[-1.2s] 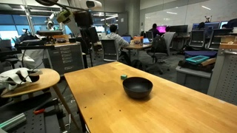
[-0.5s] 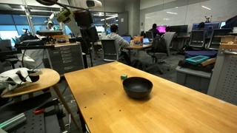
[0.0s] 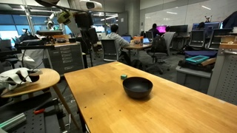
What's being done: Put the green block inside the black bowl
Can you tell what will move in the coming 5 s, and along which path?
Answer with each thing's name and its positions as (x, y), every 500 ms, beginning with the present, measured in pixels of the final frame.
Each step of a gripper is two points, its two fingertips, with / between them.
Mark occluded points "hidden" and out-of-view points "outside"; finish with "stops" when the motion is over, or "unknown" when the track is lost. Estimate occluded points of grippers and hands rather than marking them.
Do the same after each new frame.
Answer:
green block: (124, 77) (124, 77) (124, 77) (124, 77) (124, 77) (124, 77) (124, 77) (125, 76) (126, 73) (130, 70) (134, 70)
gripper: (96, 51)/(90, 49) (98, 59)/(94, 56) (110, 63)/(107, 60) (117, 69)/(115, 65) (123, 73)/(122, 68) (124, 77)/(125, 72) (126, 78)/(127, 75) (126, 77)/(127, 74) (129, 74)/(130, 72) (131, 69)/(133, 66) (138, 71)/(139, 68)

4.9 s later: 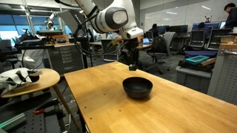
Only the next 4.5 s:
green block: (133, 68) (137, 76) (137, 81) (139, 85) (142, 90) stops
gripper: (135, 69)/(137, 66) (140, 78)/(142, 74) (140, 82)/(141, 79) (142, 87)/(143, 83) (144, 90)/(145, 84) (146, 88)/(148, 79) (150, 80)/(151, 72) (150, 70)/(146, 63) (145, 66)/(137, 61) (143, 63)/(133, 59)

